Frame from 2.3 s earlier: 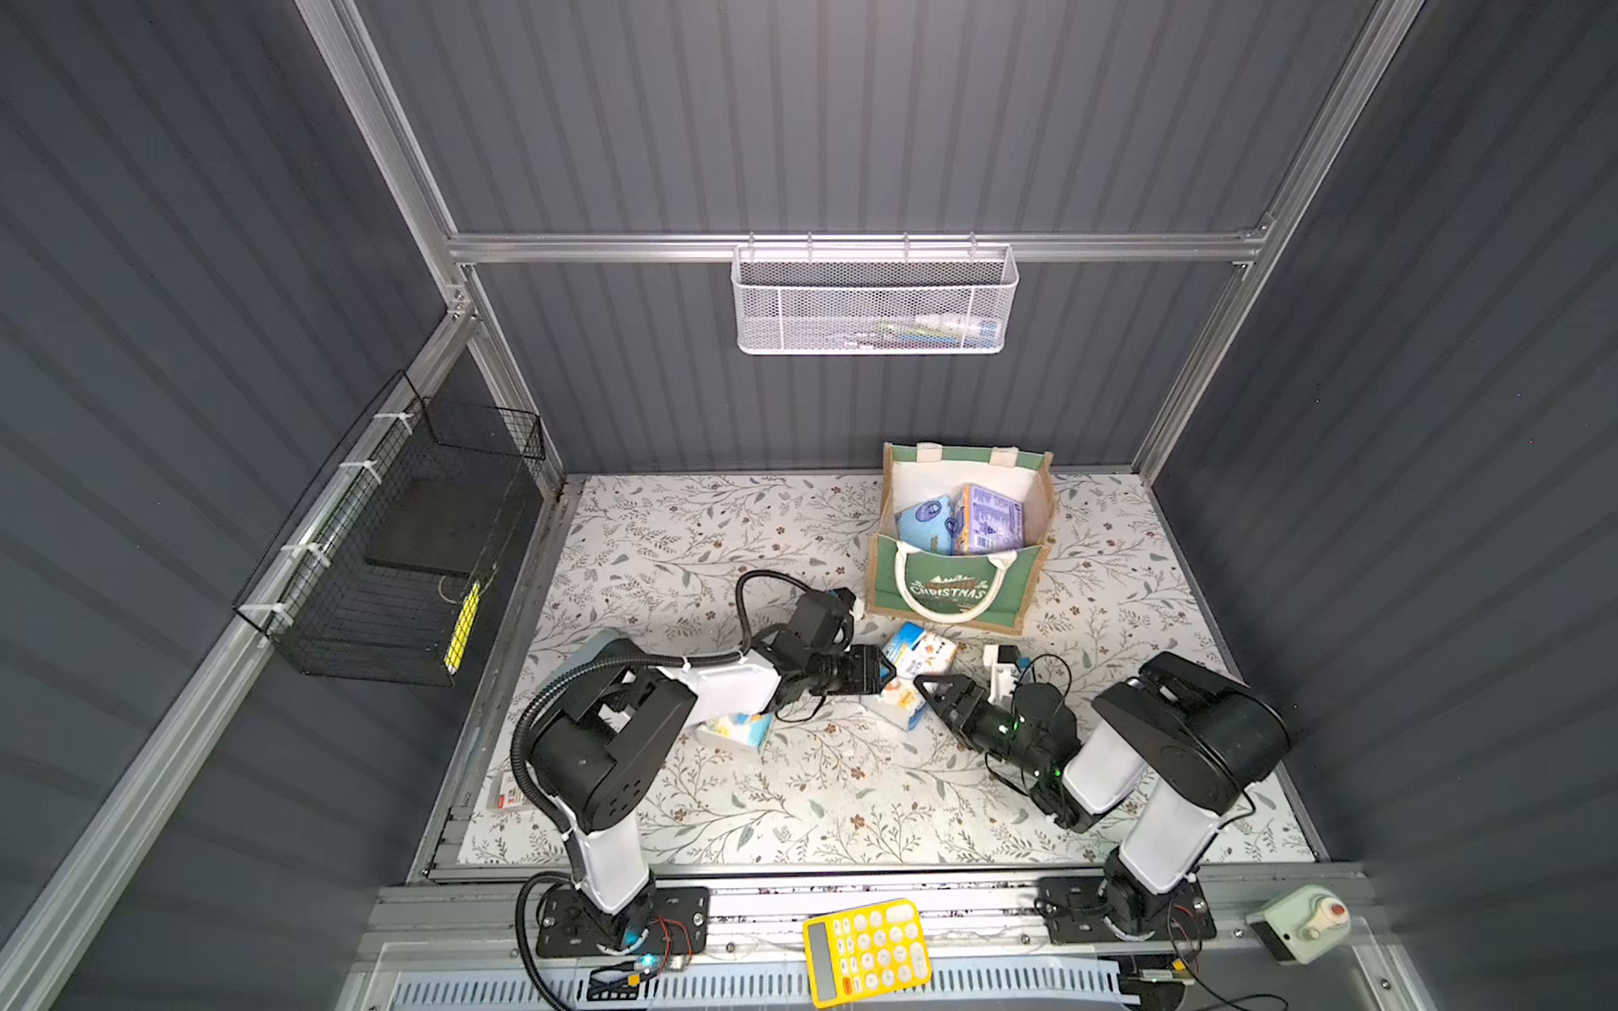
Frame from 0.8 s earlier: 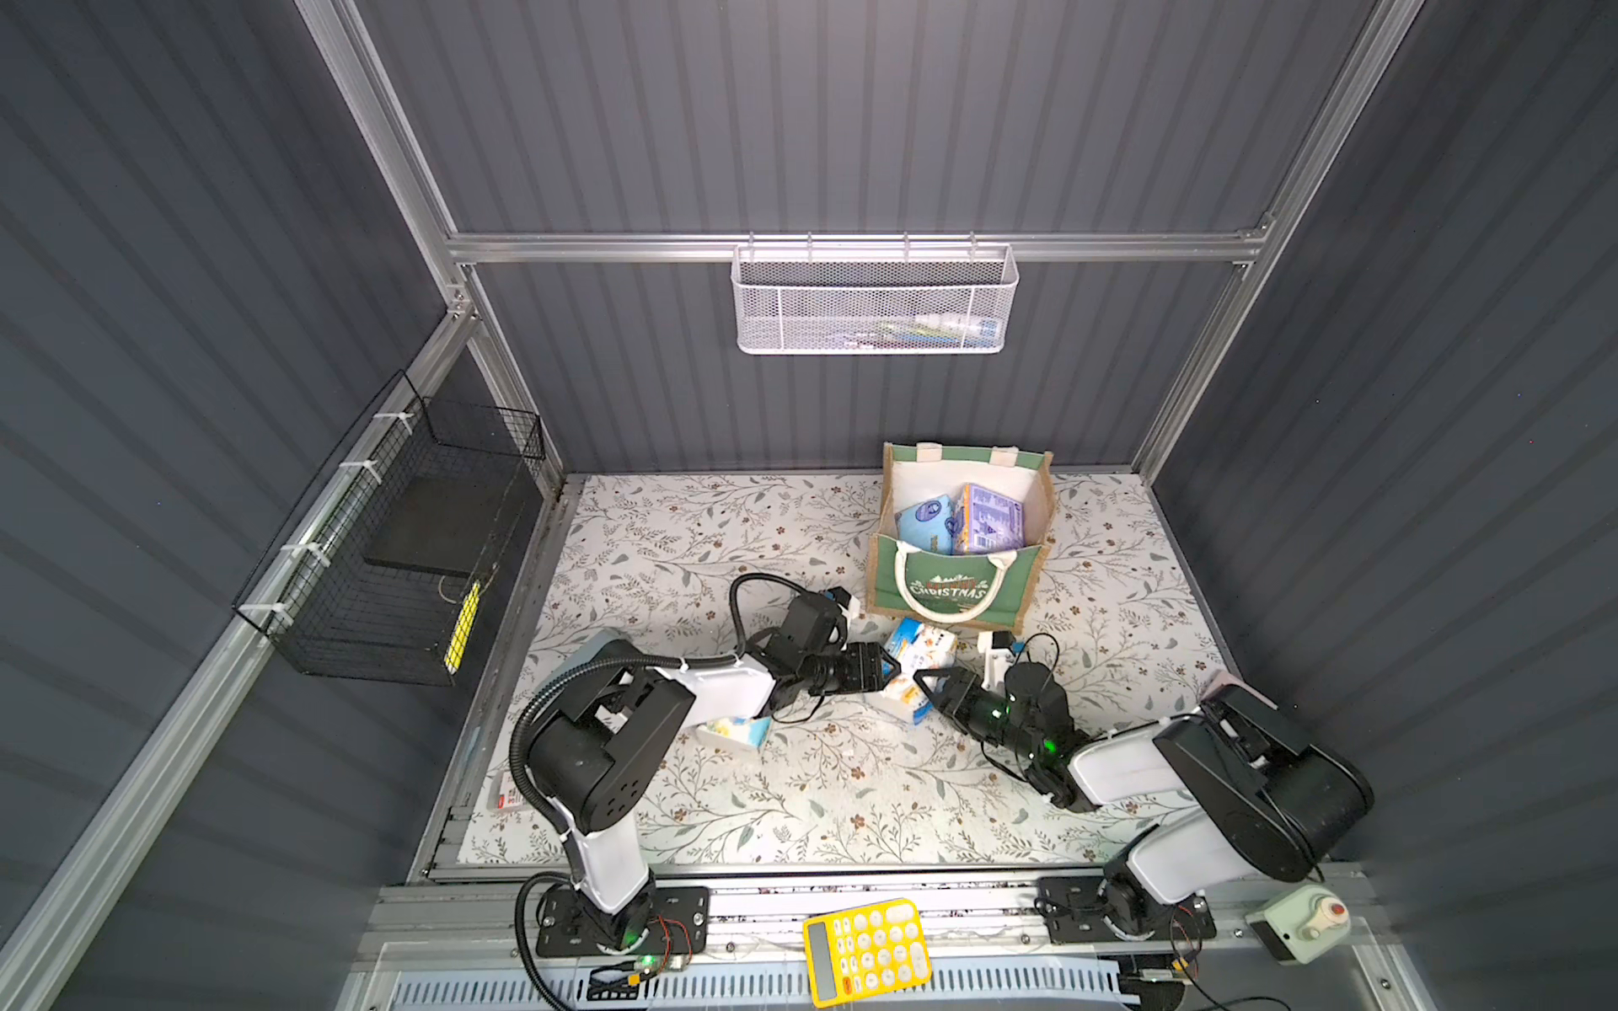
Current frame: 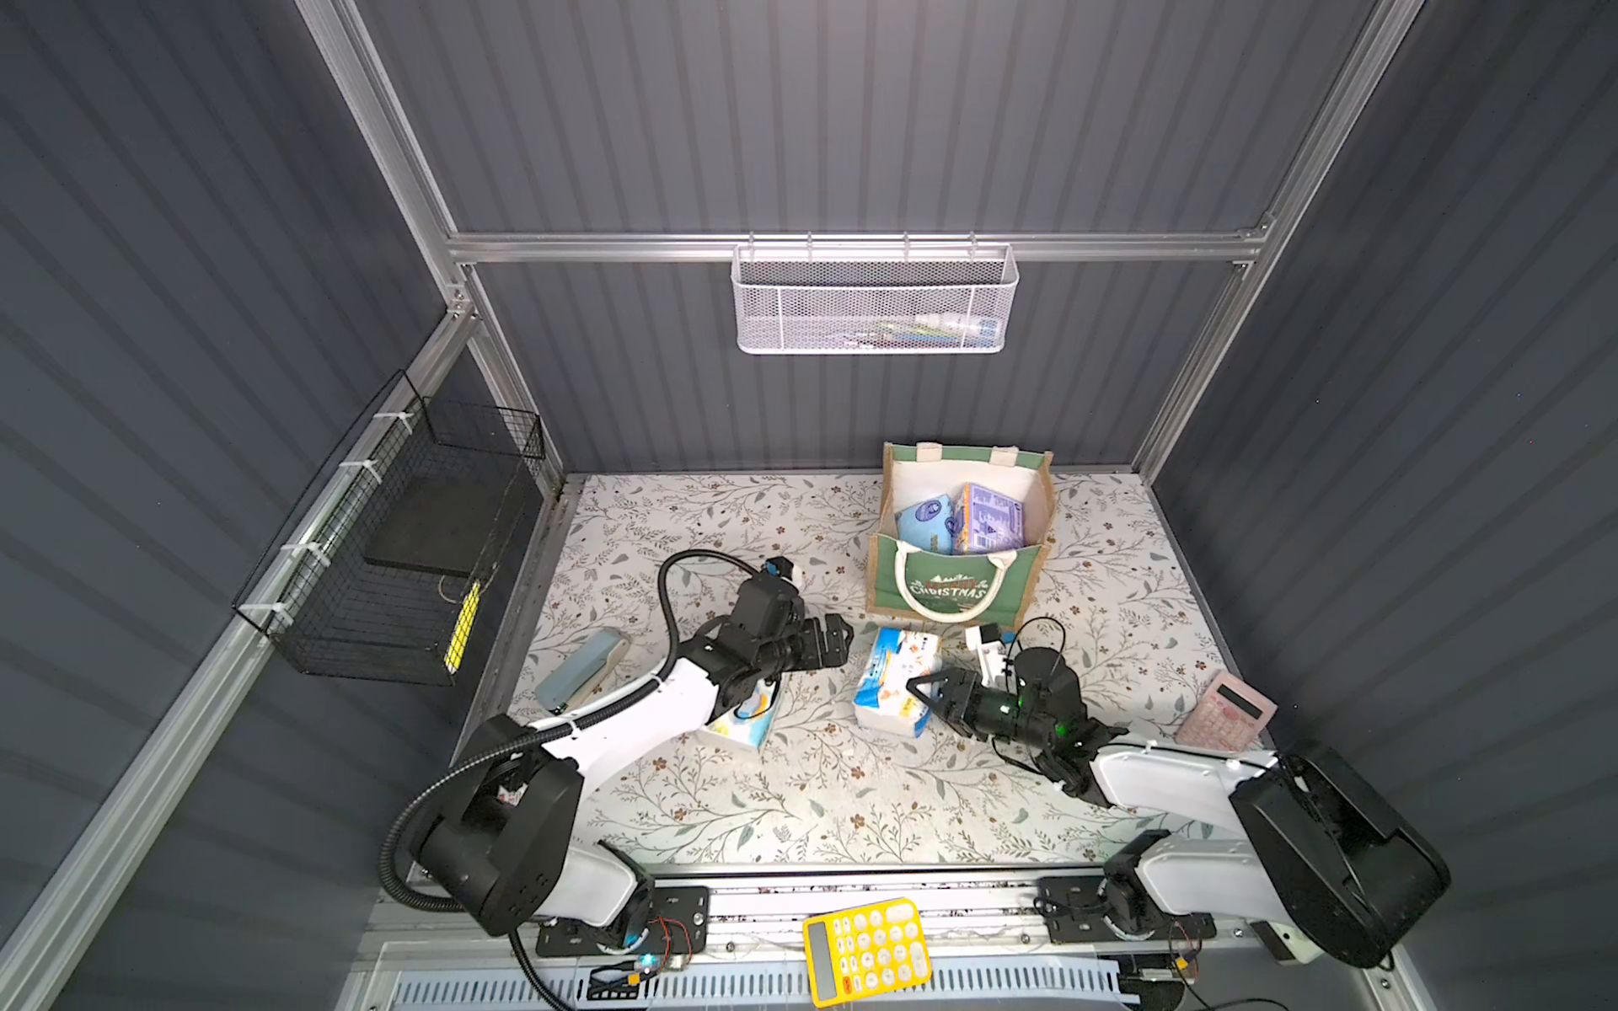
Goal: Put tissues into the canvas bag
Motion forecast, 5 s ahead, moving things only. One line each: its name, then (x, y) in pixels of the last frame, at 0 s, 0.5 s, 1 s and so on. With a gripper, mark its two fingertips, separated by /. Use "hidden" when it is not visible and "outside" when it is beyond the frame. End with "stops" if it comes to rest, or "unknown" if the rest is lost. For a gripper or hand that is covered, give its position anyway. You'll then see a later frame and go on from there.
blue and white tissue pack: (898, 680) (905, 659) (931, 592) (962, 499) (953, 492) (938, 502) (925, 510) stops
multicolored dotted tissue pack: (746, 705) (746, 705) (746, 705) (746, 705) (746, 705) (746, 705) (746, 705) (746, 705) (749, 705) (763, 707) (812, 718)
robot's left gripper: (796, 639)/(852, 634) (766, 640)/(825, 635) (745, 647)/(806, 641) (723, 665)/(785, 657) (714, 673)/(776, 664) (716, 687)/(777, 678) (725, 685)/(785, 676) (739, 682)/(796, 673) (720, 678)/(781, 670) (736, 684)/(794, 678) (793, 709)/(839, 697)
robot's right gripper: (908, 683)/(917, 691) (917, 669)/(924, 676) (950, 598)/(955, 605) (977, 504)/(984, 513) (968, 491)/(979, 502) (945, 500)/(959, 510) (932, 510)/(950, 521) (943, 488)/(974, 500) (971, 509)/(1009, 514) (993, 560)/(1038, 558) (1012, 611)/(1044, 618)

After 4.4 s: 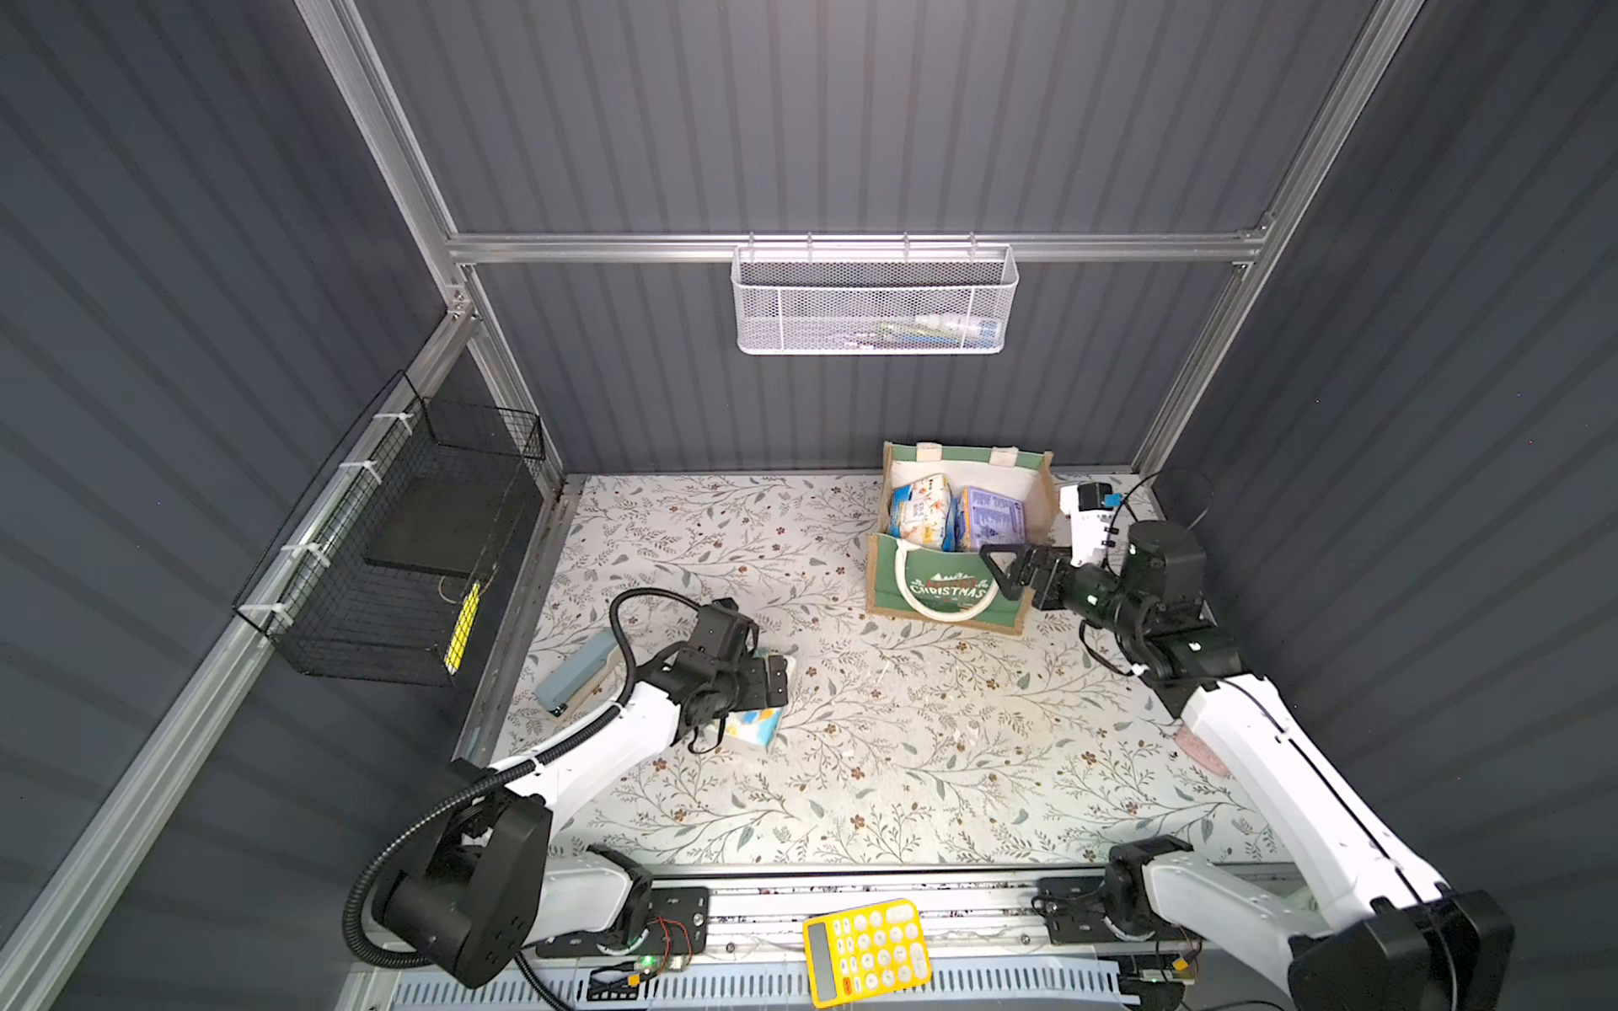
multicolored dotted tissue pack: (753, 705) (802, 716) (834, 725) (837, 725) (839, 725) (869, 723) (875, 723) stops
robot's left gripper: (726, 687)/(786, 680) (783, 706)/(829, 695) (810, 706)/(854, 689) (786, 708)/(837, 697) (797, 724)/(843, 717) (838, 731)/(878, 721) (836, 715)/(877, 702) (826, 734)/(868, 721) (836, 730)/(875, 717) (861, 733)/(896, 720) (868, 732)/(893, 720)
robot's right gripper: (985, 551)/(1029, 550) (1010, 600)/(1046, 606) (959, 683)/(982, 691) (884, 719)/(907, 726) (855, 715)/(871, 724) (876, 683)/(886, 692) (886, 691)/(903, 699) (888, 705)/(904, 712) (893, 714)/(905, 720) stops

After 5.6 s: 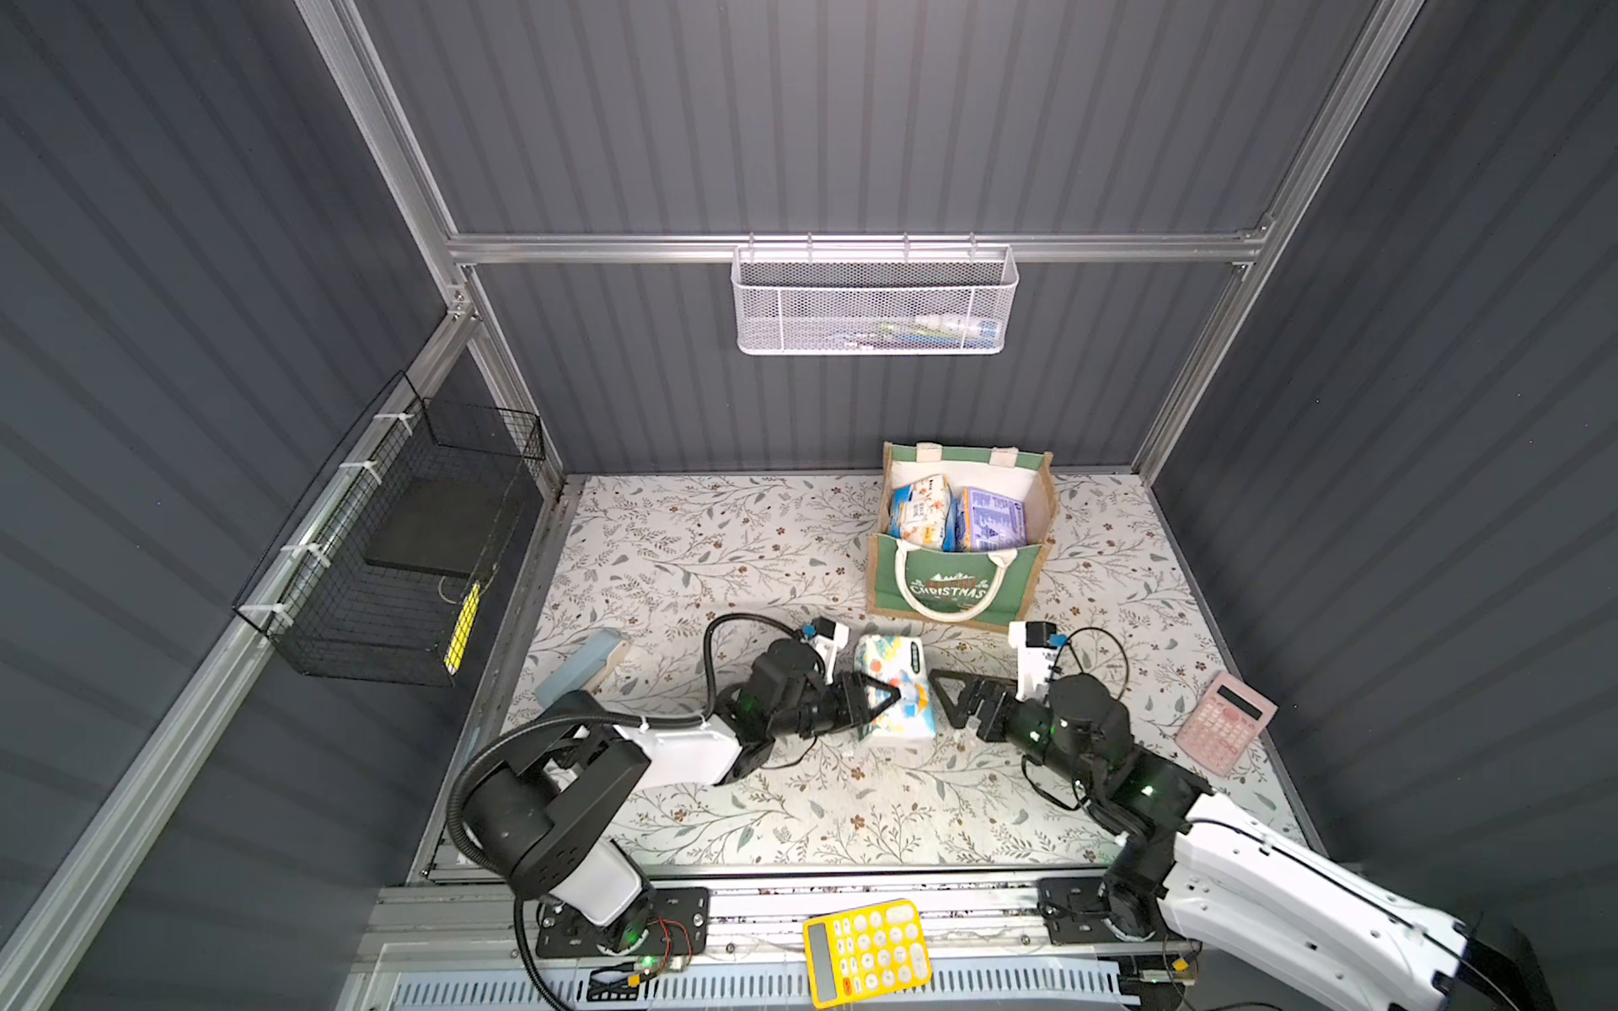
multicolored dotted tissue pack: (895, 687) (958, 543) (991, 483) (988, 473) (992, 476) (996, 484) (1001, 501) stops
robot's left gripper: (884, 701)/(900, 694) (939, 549)/(961, 550) (976, 493)/(998, 492) (975, 481)/(993, 476) (973, 471)/(992, 465) (980, 521)/(1005, 515) (954, 512)/(1006, 508) (813, 472)/(884, 489) (639, 635)/(704, 635) (625, 628)/(685, 625) (630, 612)/(690, 610)
robot's right gripper: (932, 672)/(971, 675) (1013, 634)/(1067, 629) (1052, 620)/(1115, 624) (1053, 621)/(1111, 628) (1047, 623)/(1102, 630) (1046, 620)/(1101, 629) (1057, 619)/(1113, 632) (1065, 628)/(1128, 639) (1053, 607)/(1115, 613) (1049, 596)/(1110, 599) (1048, 596)/(1109, 599)

